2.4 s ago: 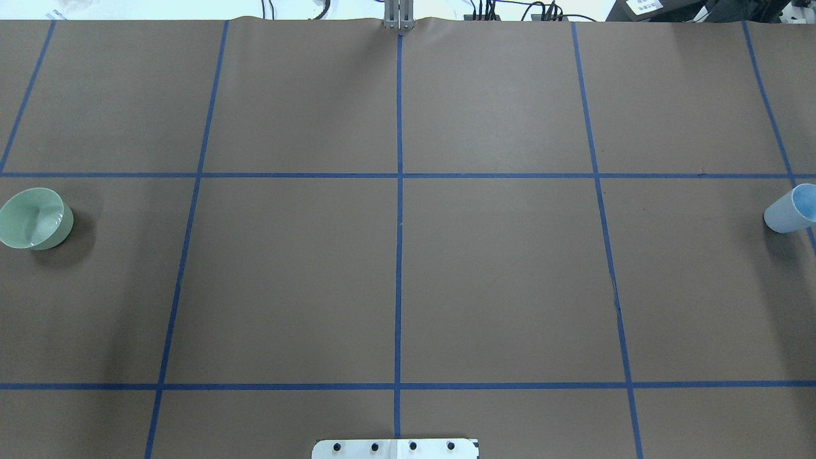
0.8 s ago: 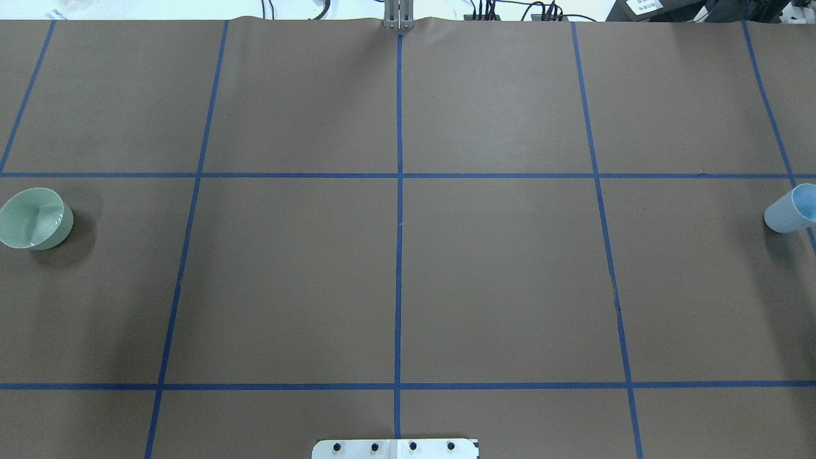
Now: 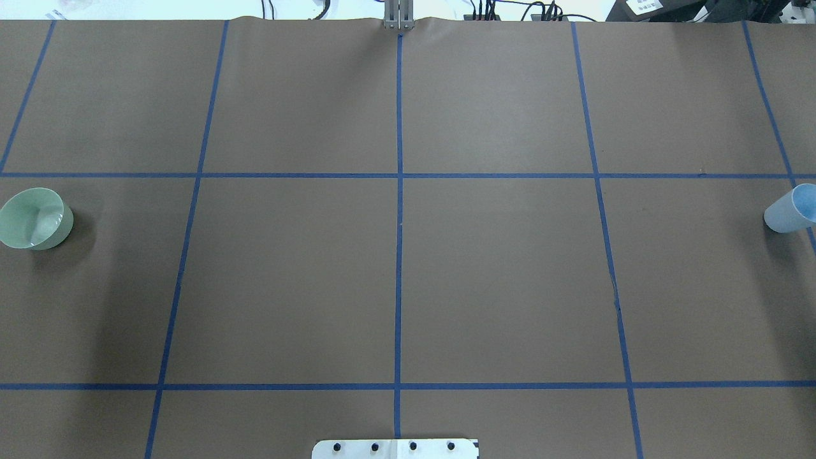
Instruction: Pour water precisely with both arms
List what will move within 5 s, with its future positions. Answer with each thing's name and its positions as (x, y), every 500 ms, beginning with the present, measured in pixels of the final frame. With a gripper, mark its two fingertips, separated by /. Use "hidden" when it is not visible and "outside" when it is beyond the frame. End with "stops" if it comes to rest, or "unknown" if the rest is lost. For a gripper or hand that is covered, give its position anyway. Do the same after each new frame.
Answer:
pale green bowl: (36, 218) (36, 218) (36, 218) (43, 214) (82, 192) (148, 175) (290, 186) (373, 206) (404, 213) stops
robot's left gripper: outside outside outside/(22, 209) (12, 212)/(24, 215) (42, 199)/(43, 200) (124, 167)/(125, 167) (272, 182)/(273, 182) (357, 202)/(358, 202) (376, 207)/(381, 207) (354, 187)/(386, 189) (235, 164)/(281, 177)

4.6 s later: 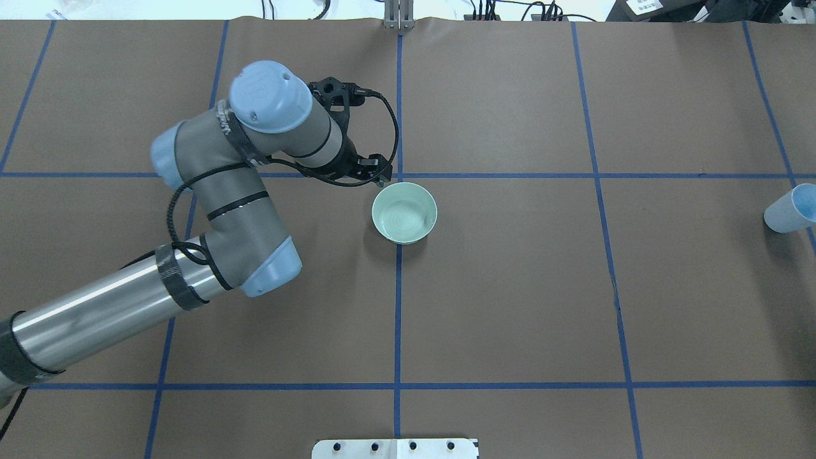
robot's left gripper: (337, 179)/(377, 183) (188, 155)/(233, 172) outside/(25, 136) outside outside outside stops
robot's right gripper: outside outside (792, 180)/outside (779, 214)/outside (796, 229)/outside (791, 226)/outside (773, 215)/outside (764, 209)/(814, 230) (766, 209)/(815, 228) (779, 203)/outside (789, 199)/outside

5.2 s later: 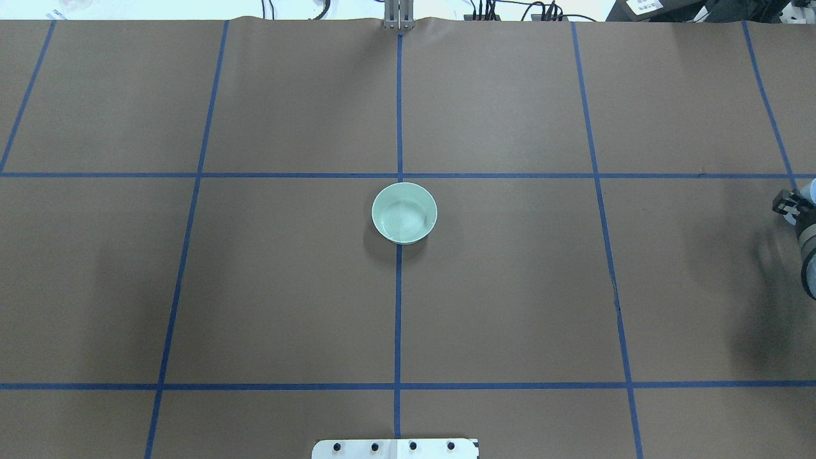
light blue cup: (808, 200) (800, 171) (760, 143) (693, 133) (608, 137) (538, 163) (471, 187) (451, 203) (442, 214) (437, 218) hidden
robot's right gripper: (794, 193)/outside (786, 164)/outside (736, 138)/(774, 150) (671, 128)/(709, 135) (580, 144)/(617, 132) (515, 181)/(543, 159) (452, 205)/(479, 179) (432, 218)/(460, 192) (431, 227)/(461, 201) (419, 228)/(450, 203) (404, 224)/(436, 198)

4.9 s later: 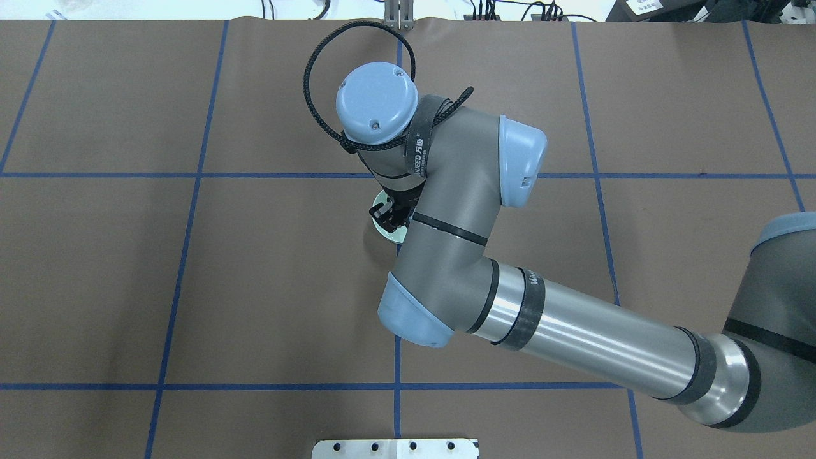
light blue cup: hidden hidden (416, 210) (422, 208) (430, 205) (458, 186) (506, 152) (584, 129) (676, 144) (721, 172) (737, 189)
robot's right gripper: (407, 225)/(439, 199) (397, 221)/(429, 195) (398, 222)/(430, 196) (399, 221)/(431, 195) (414, 222)/(445, 196) (432, 201)/(467, 178) (482, 160)/(520, 148) (558, 134)/(599, 132) (646, 146)/(687, 150) (697, 172)/(737, 175) (716, 190)/(754, 192)

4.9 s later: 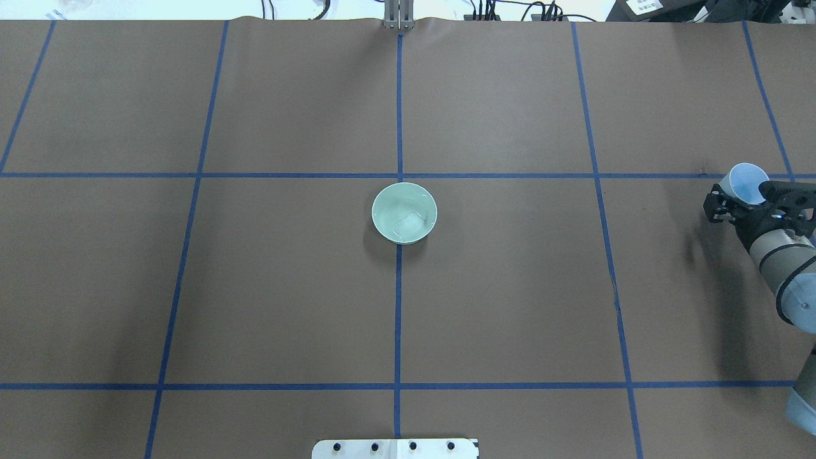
robot's left gripper: outside outside outside outside outside outside outside (65, 114)/(117, 113) (189, 135)/(242, 135) (295, 183)/(344, 188) (334, 205)/(380, 202)
robot's right gripper: (714, 188)/(753, 191) (712, 188)/(751, 191) (712, 186)/(760, 190) (738, 155)/(788, 161) (754, 121)/(805, 127) (810, 112)/outside outside outside outside stops

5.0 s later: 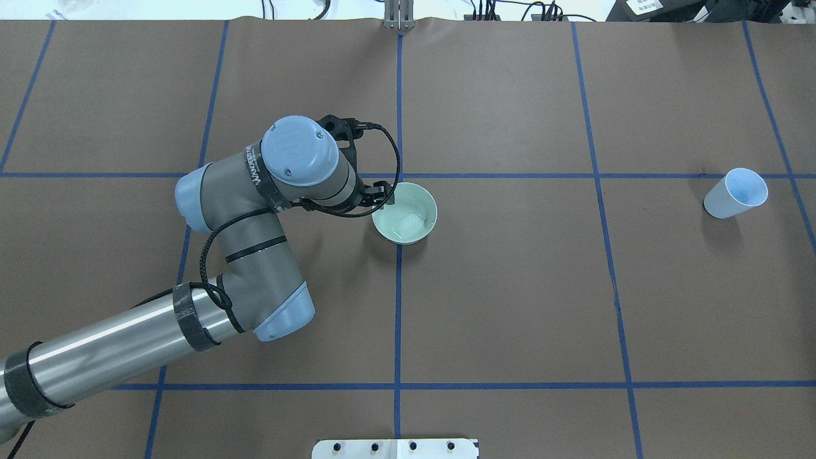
pale green bowl: (404, 213) (403, 213) (399, 215) (409, 213) (383, 199) (300, 190) (184, 191) (101, 201) (80, 215) stops
robot's left gripper: (334, 206)/(380, 203) (343, 216)/(385, 213) (369, 231)/(384, 230) (382, 223)/(384, 222) (363, 196)/(365, 196) (278, 186)/(279, 186) (153, 182)/(154, 182) (76, 191)/(77, 191) (54, 203)/(57, 204) (41, 196)/(61, 207) outside

